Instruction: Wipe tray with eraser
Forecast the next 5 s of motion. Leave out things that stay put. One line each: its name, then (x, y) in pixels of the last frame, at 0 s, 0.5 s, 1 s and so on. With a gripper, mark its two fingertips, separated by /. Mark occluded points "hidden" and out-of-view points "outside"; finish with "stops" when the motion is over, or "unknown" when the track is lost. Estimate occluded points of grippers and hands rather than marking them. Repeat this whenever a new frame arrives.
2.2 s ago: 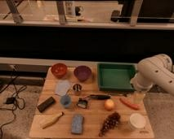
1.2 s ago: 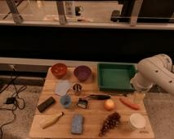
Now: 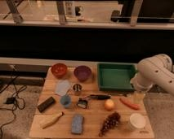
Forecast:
robot's right gripper: (136, 102)/(131, 82) (136, 102)/(131, 82) (136, 102)/(131, 82) (136, 102)/(131, 82) (131, 104)/(127, 84) (125, 112)/(118, 92) (113, 120)/(104, 98) (110, 122)/(102, 99) (107, 127)/(97, 105) (90, 137)/(80, 116) (75, 137)/(64, 117)

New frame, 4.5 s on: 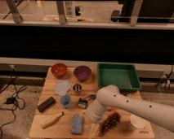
robot's right gripper: (90, 137)/(80, 116) (75, 137)/(64, 117) (65, 134)/(54, 116) (65, 134)/(54, 116) (58, 132)/(48, 116) (49, 127)/(37, 112) (47, 122)/(36, 108) (48, 121)/(36, 108) (48, 121)/(36, 108) (45, 115)/(33, 104) (50, 108)/(39, 97)

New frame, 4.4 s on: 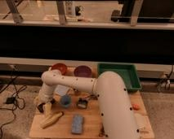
black rectangular eraser: (46, 104) (46, 104) (46, 104) (46, 104) (46, 105) (47, 105) (47, 105) (47, 105) (45, 104) (43, 101) (40, 96)
robot's right gripper: (45, 117)/(33, 105) (49, 109)/(37, 98) (52, 112)/(40, 100) (48, 113)/(40, 104) (45, 109)/(43, 108) (45, 109)/(44, 107) (45, 108)/(44, 107) (45, 108)/(44, 107) (43, 107)/(42, 106) (40, 104)/(39, 103) (37, 98)/(35, 96)

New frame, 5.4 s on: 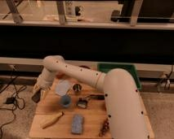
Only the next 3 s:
black rectangular eraser: (39, 95) (38, 92) (45, 84) (55, 81) (55, 81) (61, 75) (71, 72)
robot's right gripper: (37, 97)/(36, 96) (37, 94)/(35, 93) (42, 86)/(41, 84) (53, 83)/(52, 82) (53, 83)/(52, 82) (59, 76)/(58, 74) (69, 74)/(68, 72)

